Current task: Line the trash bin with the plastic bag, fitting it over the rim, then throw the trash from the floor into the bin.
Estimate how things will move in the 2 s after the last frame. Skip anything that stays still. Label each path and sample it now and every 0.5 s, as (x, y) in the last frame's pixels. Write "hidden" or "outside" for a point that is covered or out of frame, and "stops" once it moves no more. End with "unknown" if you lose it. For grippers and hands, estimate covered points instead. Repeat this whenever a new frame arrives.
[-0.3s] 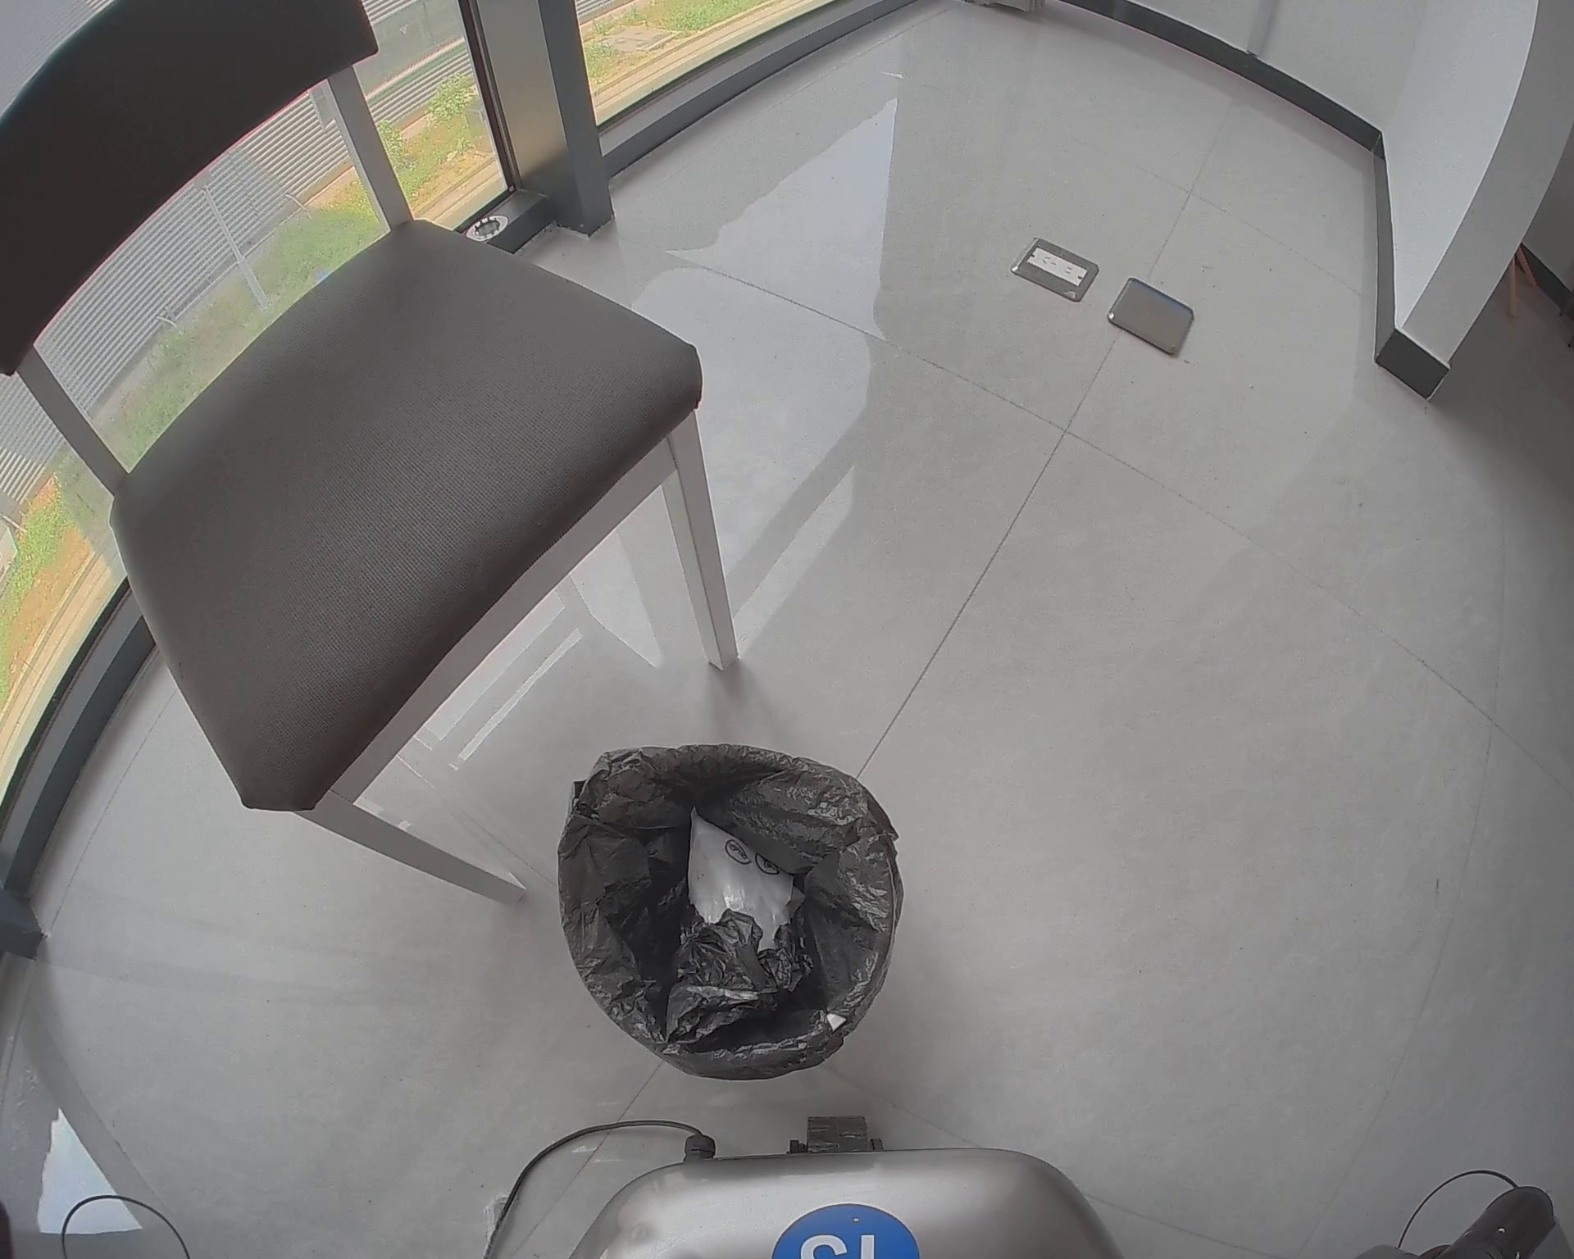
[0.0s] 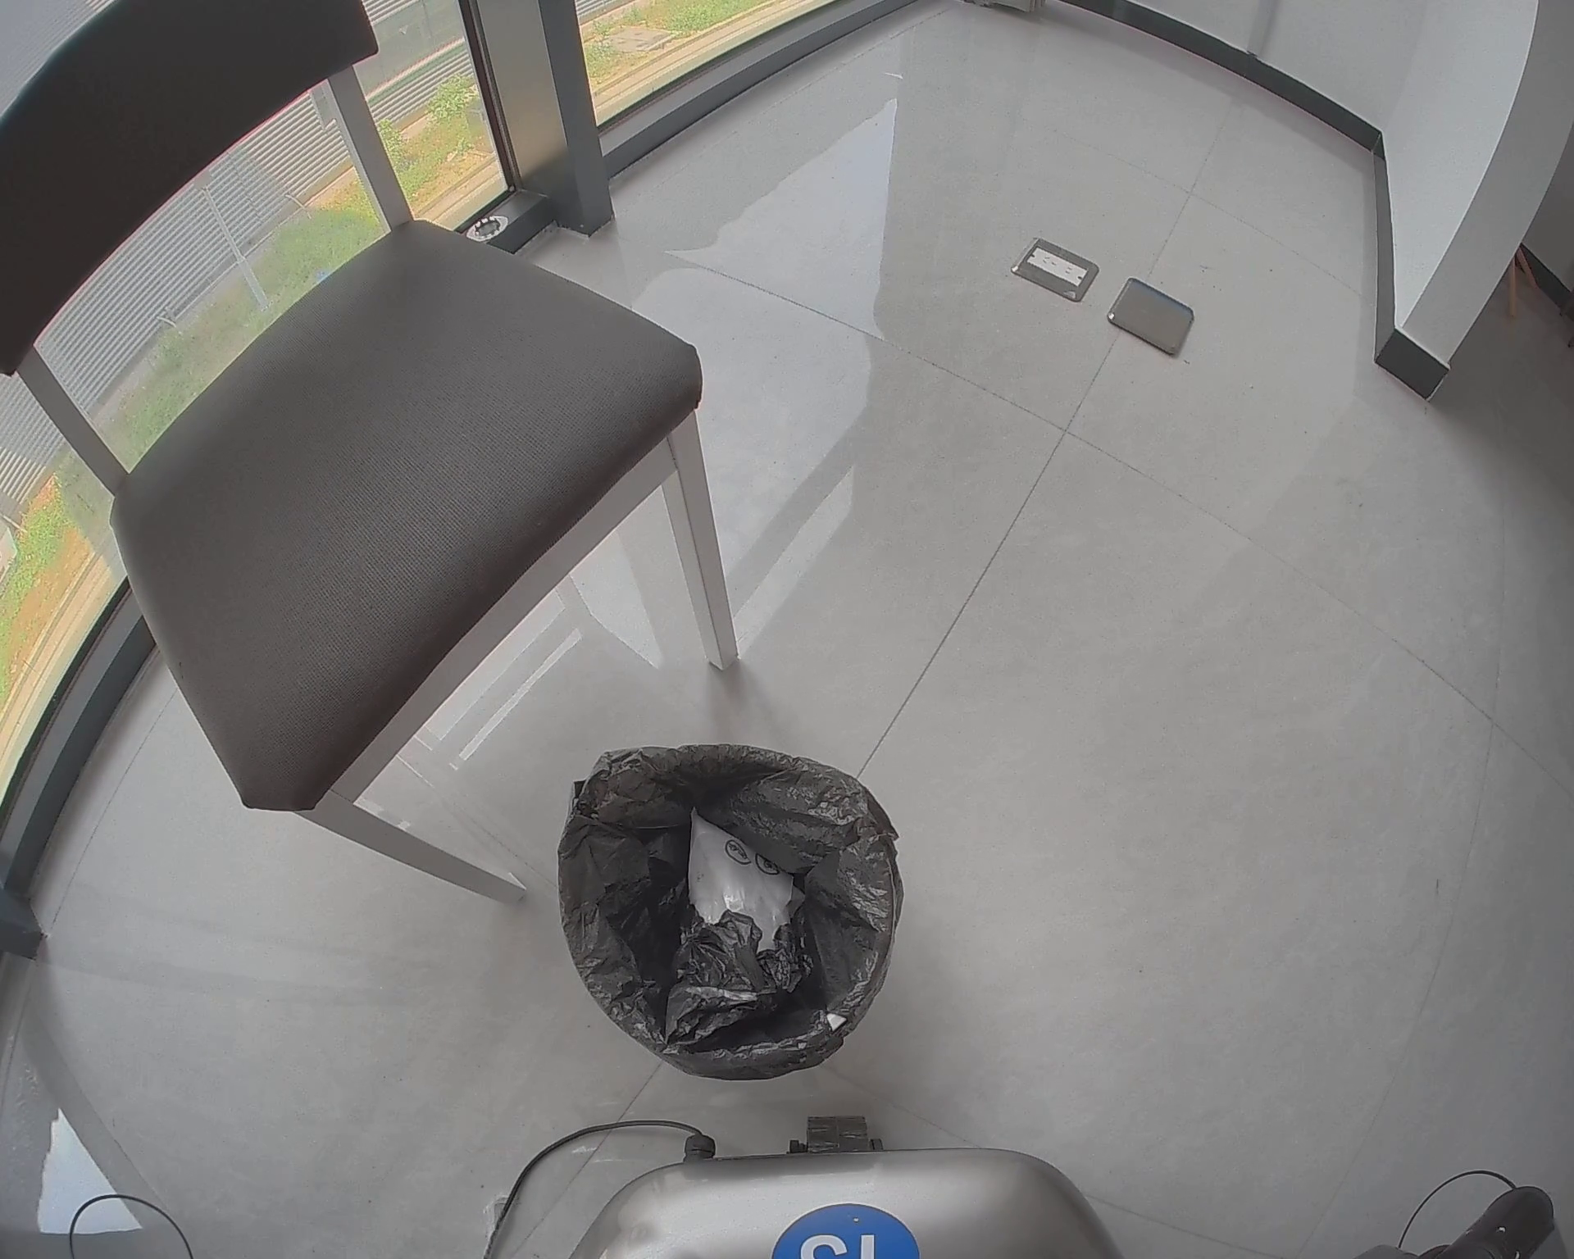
robot's left gripper: outside outside outside (23, 1075) (132, 1121)
robot's right gripper: outside outside outside (1537, 1052) (1532, 1057)

